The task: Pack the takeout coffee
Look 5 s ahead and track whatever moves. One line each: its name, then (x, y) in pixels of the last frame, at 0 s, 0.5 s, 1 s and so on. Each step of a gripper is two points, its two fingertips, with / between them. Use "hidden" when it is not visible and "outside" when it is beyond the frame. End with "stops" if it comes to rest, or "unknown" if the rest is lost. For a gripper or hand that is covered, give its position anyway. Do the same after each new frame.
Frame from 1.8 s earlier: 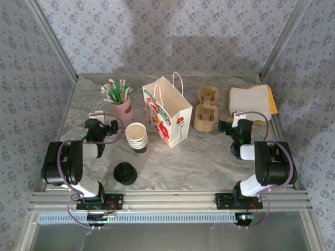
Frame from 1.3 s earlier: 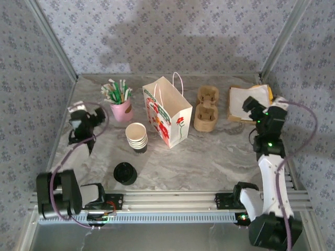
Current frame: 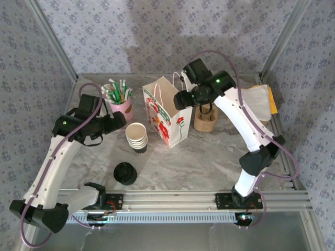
floral paper bag: (167, 112) (169, 114) (171, 115) (176, 119) (181, 123) (187, 127) stops
single paper cup: (137, 135) (137, 135) (137, 135) (137, 135) (137, 135) (137, 135) (137, 135) (137, 135) (137, 134) (137, 131) (142, 124)
stack of paper cups: (137, 139) (137, 139) (137, 139) (137, 139) (137, 139) (137, 139) (137, 139) (137, 139) (137, 139) (138, 137) (143, 130)
robot's left gripper: (102, 130)/(121, 122) (105, 126)/(123, 117) (107, 123)/(126, 114) (108, 121)/(127, 112) (108, 121)/(126, 111) (101, 131)/(120, 123) (77, 140)/(95, 127) (84, 141)/(103, 129) (89, 141)/(108, 129) (91, 139)/(110, 127) (92, 140)/(110, 128)
robot's right gripper: (179, 104)/(194, 101) (182, 101)/(185, 100) (186, 104)/(186, 103) (200, 117)/(200, 117) (201, 123)/(207, 121) (189, 109)/(198, 105) (137, 129)/(147, 124) (138, 130)/(149, 126) (142, 126)/(148, 125) (145, 124)/(147, 123) (150, 118)/(151, 117)

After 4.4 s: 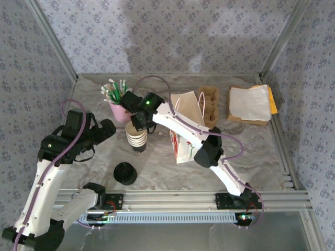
single paper cup: (136, 133) (141, 125) (145, 121) (145, 120) (146, 120) (148, 116) (151, 110) (151, 101) (143, 111) (156, 167) (152, 163)
stack of paper cups: (137, 138) (142, 131) (146, 126) (146, 126) (148, 125) (151, 122) (153, 121) stops
robot's left gripper: (91, 140)/(110, 128) (91, 140)/(110, 128) (93, 140)/(112, 128) (94, 139)/(113, 128) (95, 139)/(113, 128) (95, 138)/(114, 126) (96, 133)/(114, 122) (95, 129)/(114, 118) (79, 130)/(100, 118) (80, 144)/(101, 132) (91, 153)/(112, 142)
robot's right gripper: (144, 125)/(146, 124) (149, 118)/(151, 118) (152, 113)/(155, 112) (153, 112)/(155, 112) (154, 112)/(154, 111) (156, 107)/(156, 107) (159, 102)/(159, 102) (161, 95)/(161, 95) (154, 102)/(154, 102) (162, 155)/(162, 155) (157, 154)/(159, 153)

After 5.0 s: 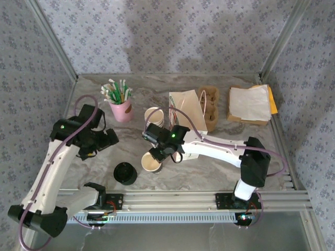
single black lid: (125, 172) (125, 172) (125, 172) (125, 172) (126, 171) (129, 167) (130, 163) stops
stack of black lids: (126, 174) (126, 174) (126, 174) (127, 174) (128, 173) (131, 169) (132, 166) stops
robot's left gripper: (91, 153)/(112, 142) (98, 159)/(115, 152) (104, 174)/(119, 173) (110, 177)/(121, 175) (116, 177)/(124, 175) (119, 171)/(123, 170) (120, 166)/(122, 165) (119, 165)/(123, 164) (116, 152)/(124, 151) (123, 142)/(130, 145) (121, 152)/(126, 161)
robot's right gripper: (157, 154)/(159, 153) (154, 151)/(160, 145) (150, 138)/(158, 132) (147, 140)/(156, 134) (147, 137)/(157, 132) (144, 138)/(154, 133) (144, 138)/(154, 133) (144, 137)/(154, 132) (147, 137)/(157, 132) (163, 125)/(173, 121) (177, 118)/(188, 115)

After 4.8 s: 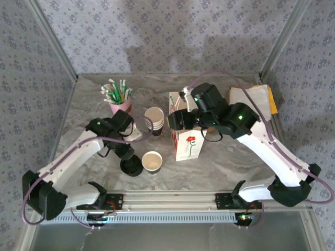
single black lid: (131, 164) (131, 164) (132, 165) (133, 165) (132, 165) (132, 164) (132, 165) (132, 165) (134, 157) (137, 137) (159, 150)
robot's left gripper: (122, 147)/(128, 153) (124, 152)/(128, 161) (129, 154)/(131, 159) (128, 155)/(130, 161) (128, 157)/(129, 159) (129, 157)/(129, 158) (128, 156)/(129, 157) (129, 157)/(129, 159) (130, 156)/(130, 158) (131, 128)/(133, 131) (146, 119)/(150, 120)
robot's right gripper: (170, 120)/(181, 117) (178, 118)/(189, 115) (179, 120)/(190, 117) (179, 120)/(190, 117) (181, 119)/(192, 117) (182, 118)/(193, 116) (182, 118)/(193, 116) (182, 117)/(193, 115) (179, 118)/(191, 116) (183, 116)/(194, 110) (186, 136)/(195, 115)

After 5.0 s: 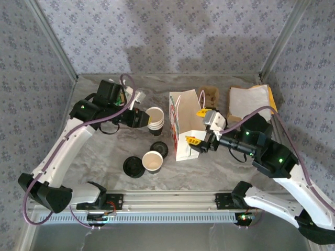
floral paper bag: (187, 125) (187, 125) (187, 125) (187, 125) (184, 119) (181, 112) (177, 104) (176, 103) stops
single black lid: (159, 150) (162, 152) (162, 152) (162, 151) (162, 151) (162, 151) (162, 151) (162, 151) (162, 151) (164, 152) (166, 153)
robot's left gripper: (146, 120)/(150, 121) (132, 120)/(139, 122) (122, 122)/(133, 123) (119, 120)/(135, 122) (118, 119)/(134, 121) (117, 118)/(133, 121) (113, 125)/(130, 127) (112, 127)/(129, 128) (111, 130)/(128, 130) stops
robot's right gripper: (186, 135)/(195, 115) (183, 115)/(195, 104) (169, 126)/(185, 117) (186, 159)/(200, 149) (179, 144)/(192, 139) (170, 120)/(184, 115) (177, 139)/(192, 140) (175, 149)/(187, 155) (165, 152)/(177, 155) (167, 152)/(177, 155) (172, 155)/(178, 156)

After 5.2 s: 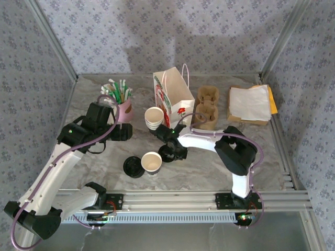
single black lid: (167, 153) (174, 144) (181, 136) (187, 127) (183, 124) (179, 120) (175, 117) (175, 114) (173, 113) (160, 120) (141, 131)
robot's left gripper: (110, 130)/(128, 130) (112, 128)/(131, 129) (123, 118)/(140, 124) (149, 118)/(154, 142) (168, 114)/(171, 138) (176, 109)/(180, 133) (178, 106)/(183, 130) (179, 105)/(183, 127) (179, 106)/(183, 125) (171, 110)/(176, 129) (141, 125)/(150, 141)
robot's right gripper: (174, 156)/(178, 157) (180, 154)/(181, 155) (192, 147)/(192, 147) (191, 131)/(192, 131) (182, 120)/(182, 120) (177, 118)/(178, 118) (175, 120)/(175, 120) (175, 116)/(175, 117) (174, 116)/(175, 116) (183, 112)/(185, 114) (172, 149)/(179, 148)

